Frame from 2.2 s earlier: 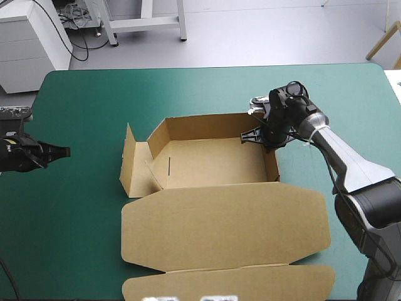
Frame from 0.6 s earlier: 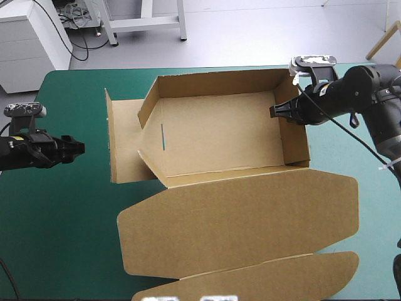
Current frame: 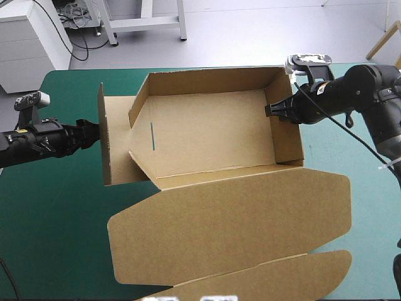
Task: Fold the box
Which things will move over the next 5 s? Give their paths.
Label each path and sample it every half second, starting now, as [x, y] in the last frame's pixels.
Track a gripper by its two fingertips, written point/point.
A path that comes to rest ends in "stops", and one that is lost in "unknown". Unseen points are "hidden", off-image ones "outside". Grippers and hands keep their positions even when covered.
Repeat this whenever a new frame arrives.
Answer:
brown cardboard box: [224, 188] [212, 184] [191, 199] [174, 208] [169, 212] [164, 215] [156, 217] [154, 218] [153, 216] [152, 214] [158, 215]
left gripper: [104, 130]/[101, 135] [111, 136]/[107, 140] [115, 139]/[112, 143] [113, 144]/[109, 148] [112, 152]/[106, 160] [111, 159]/[102, 170] [107, 156]/[91, 172] [107, 158]/[89, 175] [107, 156]/[89, 173] [107, 155]/[89, 172] [115, 158]/[93, 172]
right gripper: [280, 119]/[289, 118] [264, 117]/[273, 116] [232, 127]/[240, 125] [213, 136]/[221, 134] [206, 139]/[214, 137] [200, 142]/[208, 140] [197, 146]/[205, 144] [193, 147]/[202, 145] [192, 144]/[201, 142] [192, 143]/[201, 141] [200, 145]/[208, 143]

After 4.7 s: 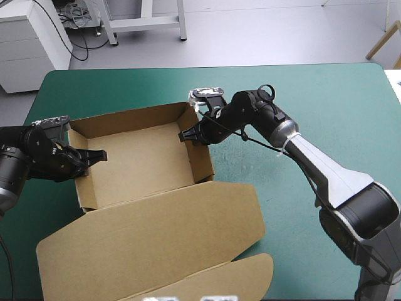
brown cardboard box: [152, 214] [163, 215] [183, 211] [188, 212] [193, 213] [199, 214] [199, 214] [199, 214] [199, 214] [200, 214] [234, 205]
left gripper: [107, 156]/[88, 172] [123, 159]/[98, 171] [152, 141]/[130, 154] [158, 141]/[140, 153] [163, 141]/[150, 151] [168, 140]/[158, 149] [151, 124]/[144, 131] [135, 109]/[129, 113] [112, 162]/[108, 164] [95, 241]/[92, 240] [93, 272]/[90, 270]
right gripper: [193, 143]/[202, 141] [206, 146]/[214, 144] [233, 144]/[240, 143] [238, 145]/[245, 145] [242, 147]/[249, 146] [246, 149]/[253, 148] [246, 147]/[253, 147] [246, 146]/[253, 145] [243, 148]/[253, 146] [244, 148]/[252, 147] [281, 141]/[288, 141]

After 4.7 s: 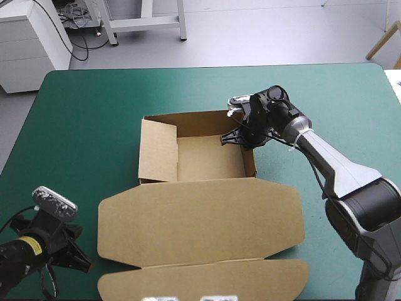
brown cardboard box: [201, 214] [254, 199] [307, 184] [347, 178] [364, 181] stops
left gripper: [91, 266]/[88, 264] [94, 276]/[91, 274] [97, 286]/[94, 283] [98, 290]/[95, 287] stops
right gripper: [245, 148]/[252, 147] [303, 137]/[310, 137] [361, 127]/[369, 128] outside outside outside outside [355, 190]/[360, 193] [331, 234]/[336, 236] [316, 261]/[323, 261] [313, 264]/[320, 265]

